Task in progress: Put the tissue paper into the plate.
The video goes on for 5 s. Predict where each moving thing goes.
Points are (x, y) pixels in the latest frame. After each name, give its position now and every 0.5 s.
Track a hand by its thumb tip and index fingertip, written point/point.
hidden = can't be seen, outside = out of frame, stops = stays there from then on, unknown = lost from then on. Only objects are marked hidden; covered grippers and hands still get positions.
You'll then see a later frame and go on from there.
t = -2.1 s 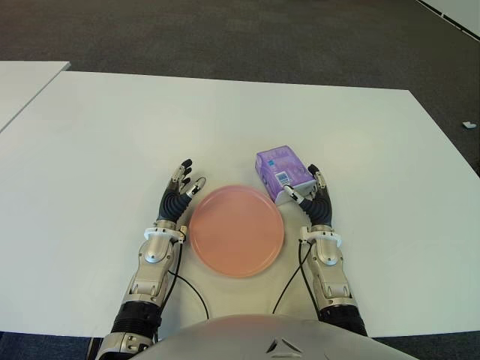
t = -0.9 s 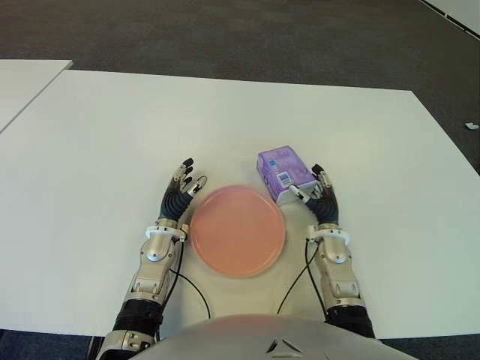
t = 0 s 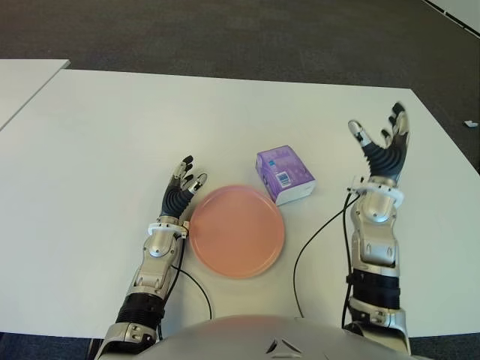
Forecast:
purple tissue pack: (284, 175) (284, 175) (284, 175) (284, 176) (285, 177) (289, 171) (291, 169) (292, 168) (294, 167) stops
right robot hand: (350, 122)/(397, 105) (339, 88)/(393, 40) (300, 139)/(312, 82) (287, 178)/(280, 132) (290, 212)/(270, 173) (293, 204)/(275, 168) (293, 201)/(277, 165) (294, 200)/(277, 162) (295, 193)/(281, 155) (299, 174)/(291, 136) (302, 159)/(298, 120)

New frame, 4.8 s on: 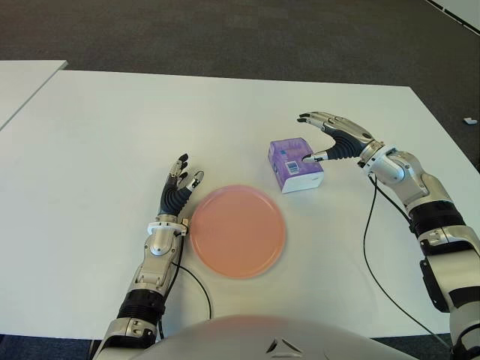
purple tissue pack: (295, 165) (295, 165) (295, 165) (295, 166) (294, 166) (294, 167) (295, 168) (298, 170) (300, 172) stops
right robot hand: (302, 159)/(298, 120) (301, 159)/(298, 121) (296, 165)/(293, 130) (293, 169)/(289, 136) (291, 174)/(285, 141) (290, 176)/(284, 144) (292, 178)/(285, 146) (296, 180)/(289, 148) (301, 182)/(293, 149) (303, 186)/(295, 151) (302, 190)/(293, 155)

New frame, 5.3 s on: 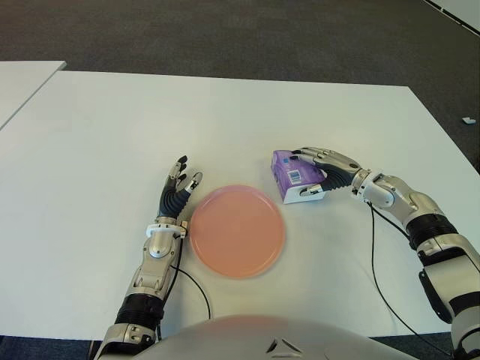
purple tissue pack: (298, 176) (296, 178) (292, 178) (287, 176) (285, 174) (285, 174) (286, 173) (288, 171) (289, 171) (289, 170) (294, 162)
right robot hand: (300, 193)/(290, 157) (299, 196)/(288, 159) (296, 200)/(283, 160) (292, 203)/(278, 160) (289, 201)/(276, 158) (288, 201)/(276, 158) (286, 199)/(279, 157) (282, 196)/(287, 159) (281, 194)/(289, 159) (281, 194)/(290, 159) (285, 184)/(298, 150)

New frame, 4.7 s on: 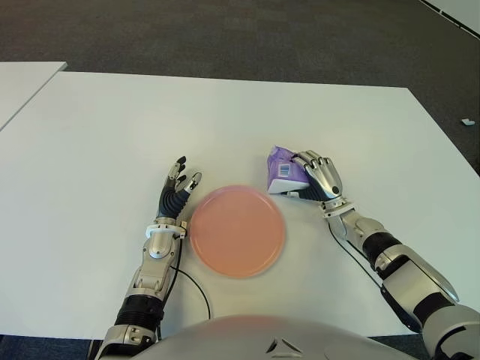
purple tissue pack: (289, 170) (297, 156) (299, 128) (285, 130) (266, 159) (255, 190) (243, 220) stops
right robot hand: (281, 193)/(290, 159) (287, 177)/(303, 145) (285, 154)/(313, 118) (270, 161)/(301, 121) (256, 191)/(280, 149) (250, 219)/(262, 176) (244, 247)/(245, 203) (243, 248)/(236, 197) (243, 250)/(227, 190) (245, 248)/(229, 186) (254, 230)/(245, 167)

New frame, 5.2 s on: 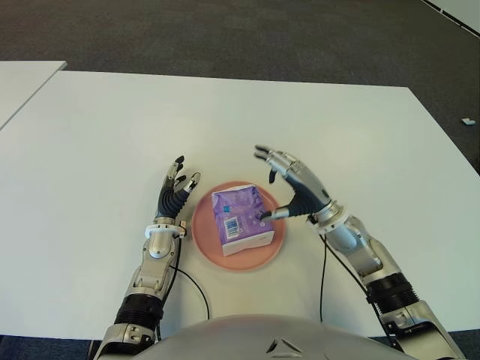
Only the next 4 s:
right robot hand: (260, 218)/(255, 155) (293, 171)/(295, 121) (306, 175)/(321, 140) (319, 178)/(347, 158) (318, 180)/(348, 167) (302, 181)/(327, 166) (294, 180)/(314, 162) (293, 179)/(309, 160) (293, 181)/(305, 160)

